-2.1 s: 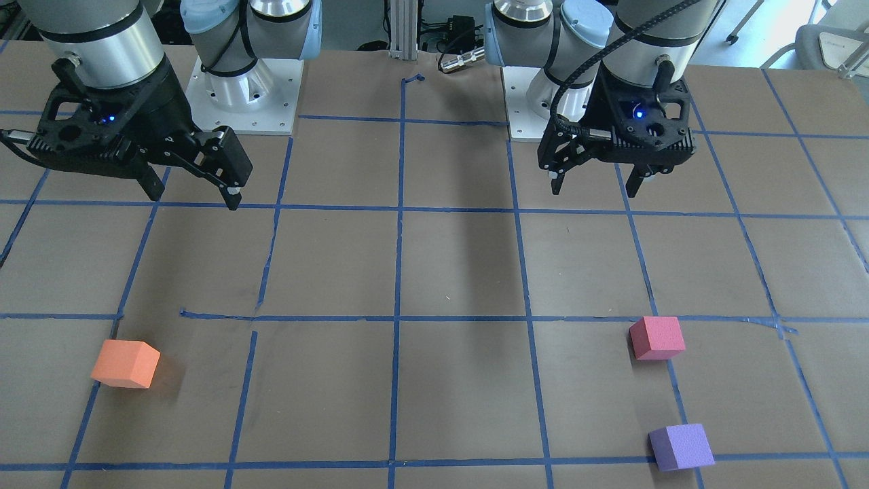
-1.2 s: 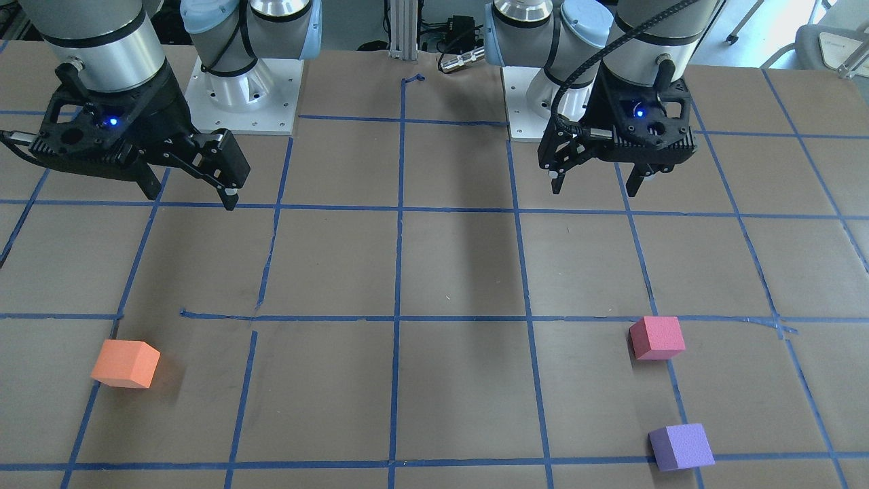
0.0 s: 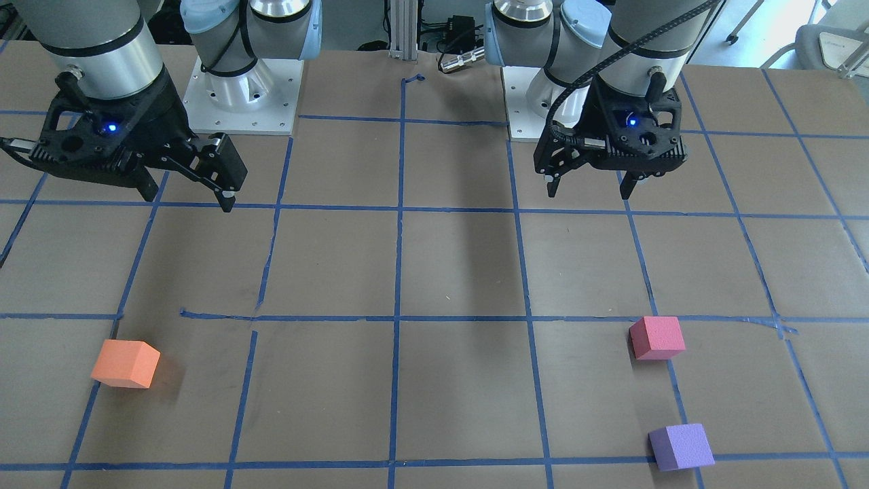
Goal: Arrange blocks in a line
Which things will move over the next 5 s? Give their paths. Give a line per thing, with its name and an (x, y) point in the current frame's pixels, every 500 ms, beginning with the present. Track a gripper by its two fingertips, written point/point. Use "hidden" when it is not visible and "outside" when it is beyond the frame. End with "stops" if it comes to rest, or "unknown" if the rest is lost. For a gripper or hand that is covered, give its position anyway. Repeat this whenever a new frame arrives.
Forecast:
orange block: (125, 364) (125, 364) (125, 364) (125, 364) (125, 364) (207, 373) (301, 383) (395, 392) (411, 393) stops
robot's right gripper: (228, 207)/(156, 197) (185, 260)/(118, 247) (132, 335)/(70, 329) (149, 362)/(94, 362) (150, 368)/(103, 369) (171, 378)/(135, 381) (324, 393)/(287, 398) (423, 396)/(388, 400) (428, 394)/(394, 397) (429, 393)/(393, 397) (418, 394)/(358, 398)

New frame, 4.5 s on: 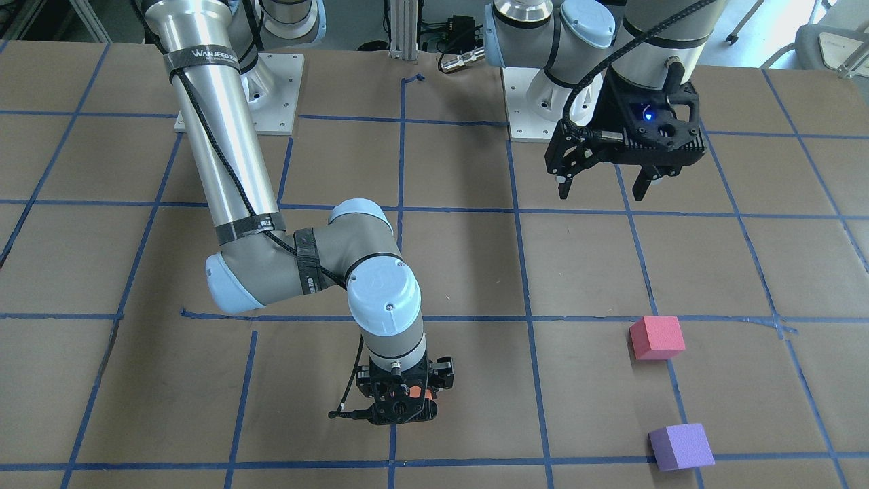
orange block: (413, 391) (413, 391) (413, 391) (413, 391) (413, 391) (413, 391) (413, 391) (427, 393) (463, 396) (522, 395) (608, 390)
robot's left gripper: (632, 198)/(564, 197) (634, 197)/(566, 196) (640, 196)/(570, 196) (618, 228)/(548, 231) (538, 303)/(473, 306) (472, 364)/(412, 370) (443, 396)/(387, 402) (435, 392)/(384, 397) (437, 399)/(405, 403) (576, 396)/(542, 401) (685, 381)/(651, 384)
robot's right gripper: (430, 393)/(392, 397) (413, 392)/(352, 396) (309, 287)/(238, 284) (239, 212)/(167, 210) (230, 202)/(156, 201) (229, 201)/(156, 200) (224, 202)/(150, 201) (223, 201)/(147, 202) stops

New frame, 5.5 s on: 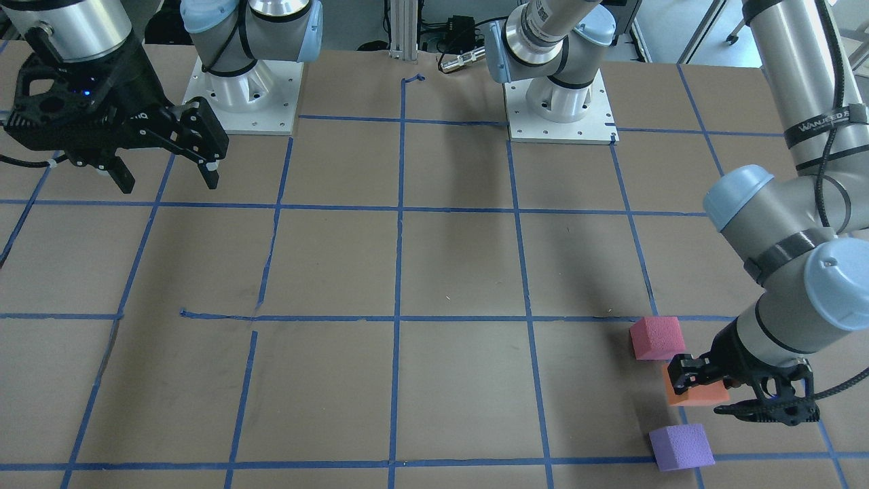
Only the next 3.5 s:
orange block: (695, 384) (686, 391) (677, 398) stops
robot's left gripper: (711, 388)/(678, 388) (699, 400)/(667, 399) (689, 409)/(659, 408) (683, 405)/(654, 405) (713, 393)/(661, 395) (711, 335)/(653, 335) (657, 221)/(588, 222) (601, 139)/(529, 140)
robot's right gripper: (212, 186)/(134, 189) (205, 178)/(125, 181) (202, 177)/(123, 180) (203, 178)/(125, 180) (205, 179)/(127, 181) (205, 179)/(127, 181) (204, 179)/(126, 181) (198, 179)/(119, 180)

